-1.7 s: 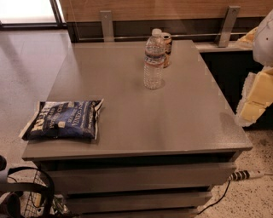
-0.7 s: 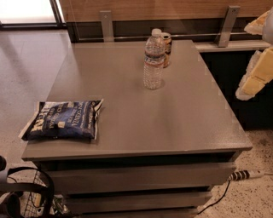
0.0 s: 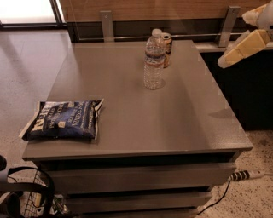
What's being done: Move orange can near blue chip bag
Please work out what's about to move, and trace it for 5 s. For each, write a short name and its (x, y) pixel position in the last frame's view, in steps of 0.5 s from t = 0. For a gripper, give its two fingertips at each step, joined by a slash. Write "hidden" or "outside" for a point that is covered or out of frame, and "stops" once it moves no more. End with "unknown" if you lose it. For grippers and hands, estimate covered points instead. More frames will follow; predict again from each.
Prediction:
robot gripper: (222, 63)/(244, 16) (205, 62)/(229, 25) (191, 63)/(217, 31) (182, 64)/(209, 35) (178, 62)/(205, 36) (173, 61)/(198, 35) (168, 59)/(192, 35) (164, 57)/(186, 35) (161, 56)/(180, 36) (159, 53)/(170, 39) (158, 52)/(164, 42)

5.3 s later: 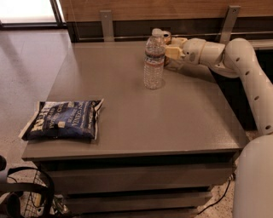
orange can: (163, 49) (162, 49) (163, 46) (171, 40) (179, 34) (188, 35) (197, 36) (194, 41) (185, 45) (164, 59) (142, 75)
robot gripper: (158, 51)/(163, 42) (158, 51)/(163, 42) (158, 48)/(163, 39) (165, 42)/(171, 33) (174, 36)/(180, 26) (183, 36)/(189, 27) (192, 37)/(199, 28) (189, 42)/(197, 33) (178, 46)/(187, 37) (157, 61)/(166, 49) (136, 79)/(145, 65)

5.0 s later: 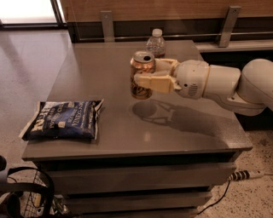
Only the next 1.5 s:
orange can: (142, 75) (134, 94) (132, 103) (131, 103)
robot gripper: (136, 79)/(145, 65) (128, 98)/(137, 83) (125, 107)/(134, 92) (124, 107)/(133, 92)

